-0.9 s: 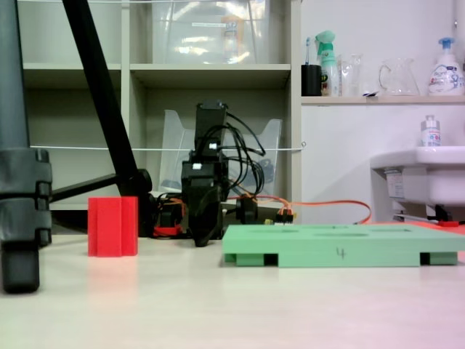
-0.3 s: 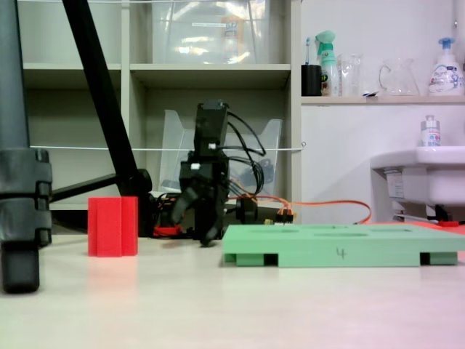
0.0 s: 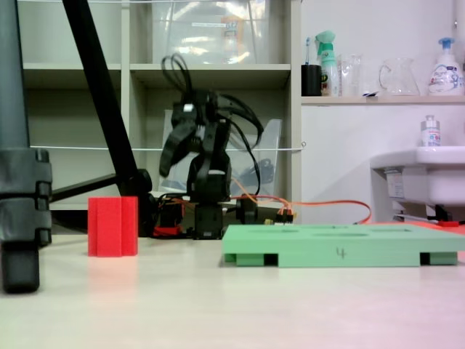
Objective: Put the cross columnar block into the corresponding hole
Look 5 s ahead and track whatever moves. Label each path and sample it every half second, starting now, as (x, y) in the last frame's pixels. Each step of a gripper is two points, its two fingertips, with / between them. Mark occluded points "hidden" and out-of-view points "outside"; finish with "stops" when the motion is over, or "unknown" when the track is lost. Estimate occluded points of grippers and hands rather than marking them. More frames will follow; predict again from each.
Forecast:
red cross-shaped block: (113, 226) (113, 226) (113, 226) (113, 226) (114, 226) (115, 225) (145, 211) (175, 197) (242, 179) (293, 182) (325, 199)
black robot gripper: (163, 175)/(199, 177) (133, 152)/(183, 169) (110, 169)/(168, 190) (89, 194)/(152, 215) (80, 206)/(141, 227) (83, 204)/(142, 223) (115, 191)/(172, 214) (148, 177)/(202, 205) (215, 161)/(268, 173) (267, 168)/(319, 168) (298, 187)/(350, 182)

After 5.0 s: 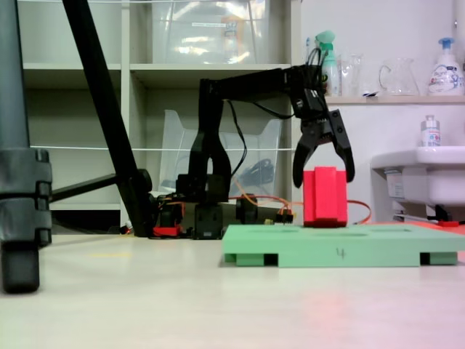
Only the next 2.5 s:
red cross-shaped block: (325, 198) (326, 209) (325, 225) stops
black robot gripper: (298, 186)/(349, 181) (299, 196)/(352, 194) (298, 198)/(356, 198) (264, 215)/(302, 215) (230, 231)/(249, 232) (203, 244)/(206, 245)

